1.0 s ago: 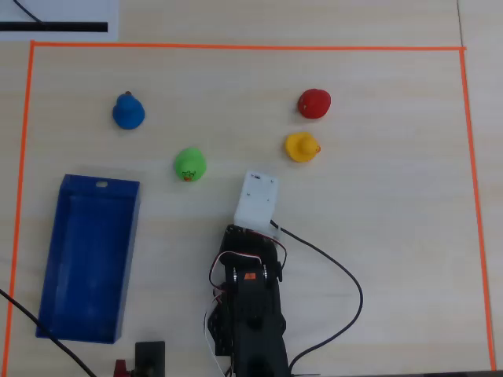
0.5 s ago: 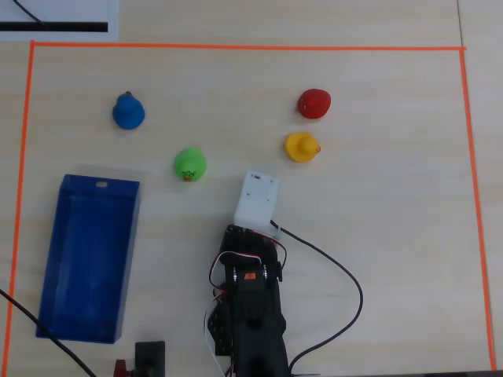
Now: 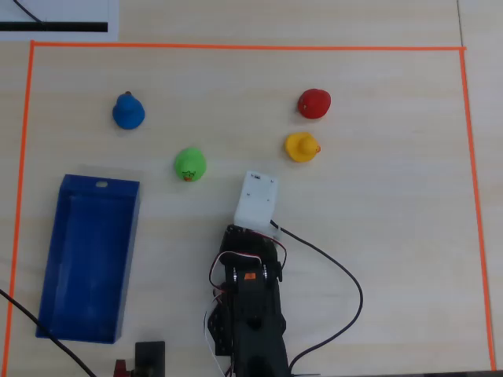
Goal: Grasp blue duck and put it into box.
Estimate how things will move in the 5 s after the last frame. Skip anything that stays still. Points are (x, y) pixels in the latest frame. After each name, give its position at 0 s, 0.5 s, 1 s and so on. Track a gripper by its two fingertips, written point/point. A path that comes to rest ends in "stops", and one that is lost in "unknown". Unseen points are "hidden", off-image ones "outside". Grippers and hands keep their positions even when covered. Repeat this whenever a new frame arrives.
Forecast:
gripper: (245, 233)/(241, 232) (245, 233)/(242, 232) (245, 233)/(243, 232) (243, 205)/(227, 200) (164, 114)/(123, 104) (144, 112)/(106, 105) (138, 120)/(110, 115) (134, 115)/(129, 114) (142, 141)/(139, 139) (146, 248)/(143, 248) (93, 247)/(90, 247)

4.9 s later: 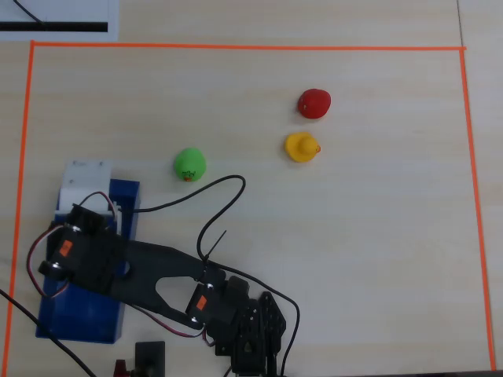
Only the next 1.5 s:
gripper: (96, 246)/(93, 246) (106, 236)/(80, 238) (182, 168)/(176, 167) (245, 196)/(245, 196)

